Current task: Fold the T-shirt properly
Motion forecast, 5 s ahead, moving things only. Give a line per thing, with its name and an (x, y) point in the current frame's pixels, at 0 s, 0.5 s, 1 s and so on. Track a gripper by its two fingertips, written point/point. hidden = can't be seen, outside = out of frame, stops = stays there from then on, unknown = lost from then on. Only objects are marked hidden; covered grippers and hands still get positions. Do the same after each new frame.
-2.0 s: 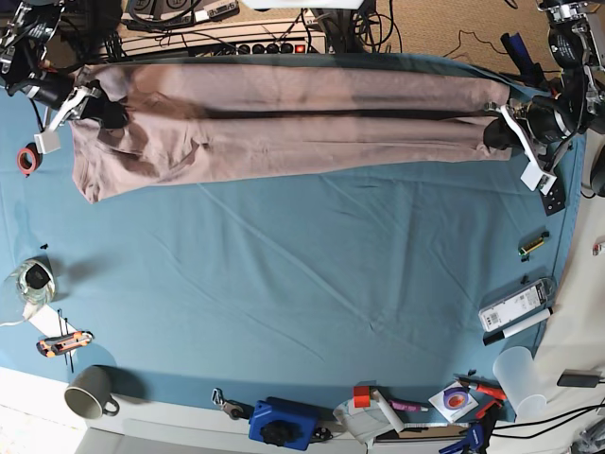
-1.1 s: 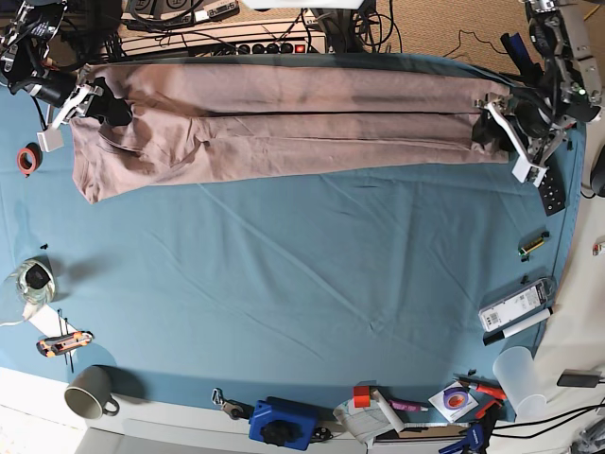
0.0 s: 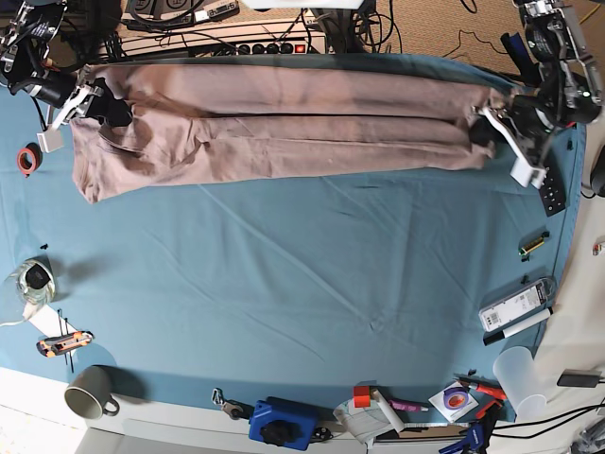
dusty pink T-shirt: (275, 127) (266, 129) (233, 128) (226, 127) (222, 127) (221, 127) (220, 127) (220, 127) (220, 127) (221, 127) (212, 130)
robot's left gripper: (478, 145)/(473, 144) (451, 149)/(447, 146) (350, 156)/(347, 151) (283, 155)/(280, 149) (275, 177)/(255, 146) (296, 163)/(295, 162) (321, 141)/(321, 141) (320, 128)/(320, 127) stops
robot's right gripper: (134, 112)/(126, 113) (133, 114)/(126, 115) (133, 114)/(126, 115) (133, 114)/(126, 115) (133, 114)/(126, 115) (131, 131)/(123, 131) (79, 152)/(70, 152) (79, 133)/(71, 129) (99, 143)/(94, 138) (134, 139)/(128, 135) (129, 138)/(128, 137)

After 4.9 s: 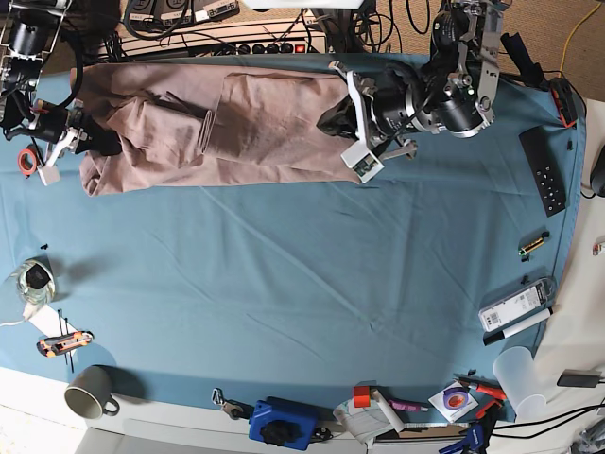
dusty pink T-shirt: (221, 127) (176, 144) (173, 155) (182, 153) (202, 153) (222, 145) (221, 141) (223, 134) stops
robot's left gripper: (319, 129)/(319, 129) (326, 142)/(326, 142) (371, 162)/(370, 161) (363, 138)/(363, 137) (402, 128)/(401, 127) (408, 129)/(408, 129) (408, 129)/(408, 129) (409, 127)/(408, 126) (410, 127)/(410, 126) (410, 127)/(410, 126) (428, 129)/(428, 128)
robot's right gripper: (135, 134)/(133, 133) (81, 167)/(79, 166) (76, 197)/(74, 197) (98, 189)/(97, 189) (171, 185)/(169, 186) (236, 149)/(234, 151) (242, 158)/(238, 166) (242, 182)/(236, 191) (221, 137)/(221, 138) (216, 121)/(216, 121) (223, 179)/(223, 179)

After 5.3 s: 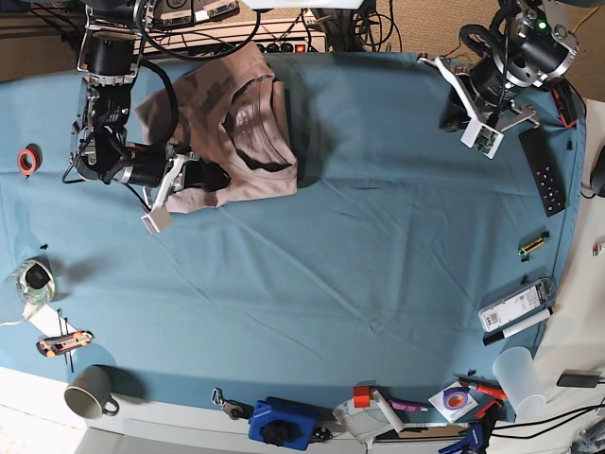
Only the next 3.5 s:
robot's left gripper: (440, 129)/(440, 129) (469, 142)/(468, 142) (494, 140)/(493, 140) (498, 71)/(498, 71) outside outside outside (431, 22)/(431, 22)
robot's right gripper: (226, 167)/(226, 167) (210, 179)/(210, 179) (164, 104)/(164, 105) (172, 8)/(171, 8) outside outside (203, 14)/(203, 15) (191, 22)/(191, 22)

